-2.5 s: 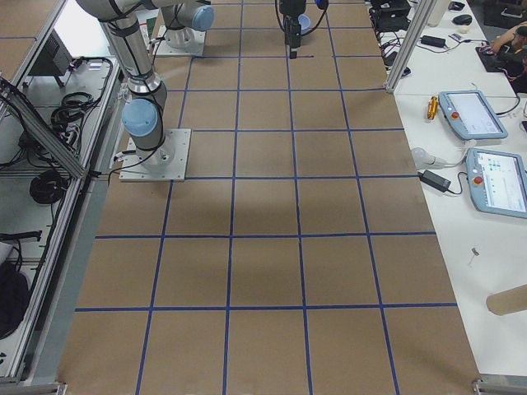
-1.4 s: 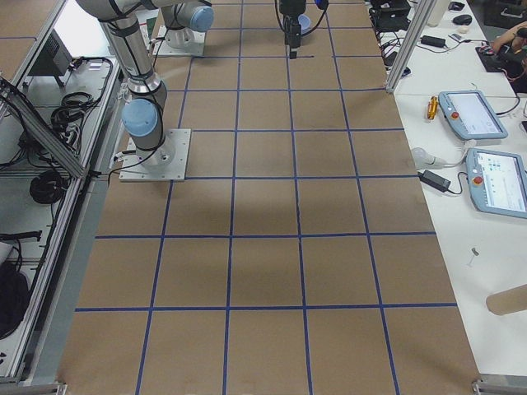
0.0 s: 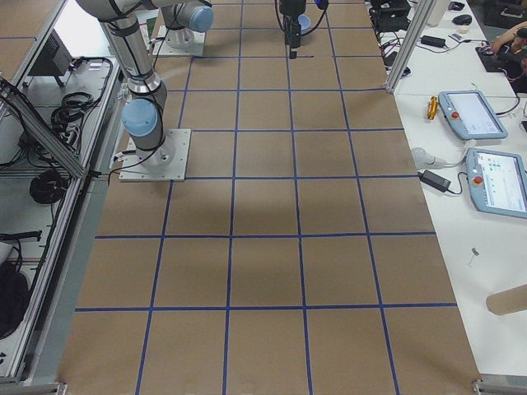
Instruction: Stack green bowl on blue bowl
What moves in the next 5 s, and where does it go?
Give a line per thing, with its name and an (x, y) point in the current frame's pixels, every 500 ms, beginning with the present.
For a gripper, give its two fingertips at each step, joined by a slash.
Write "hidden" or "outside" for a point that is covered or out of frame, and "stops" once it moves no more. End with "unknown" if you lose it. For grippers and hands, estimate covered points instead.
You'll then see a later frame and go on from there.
robot's left gripper: outside outside outside outside outside outside outside outside outside (291, 9)/(290, 9) (286, 17)/(285, 17)

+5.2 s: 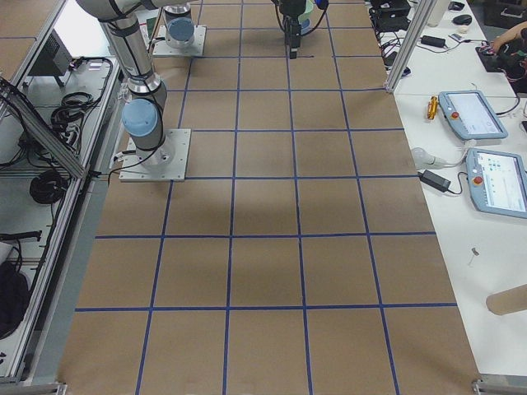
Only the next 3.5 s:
green bowl: (306, 7) (304, 13) (303, 18) stops
robot's left gripper: (284, 17)/(283, 17) (286, 17)/(279, 18) (292, 10)/(275, 12) outside outside outside outside outside

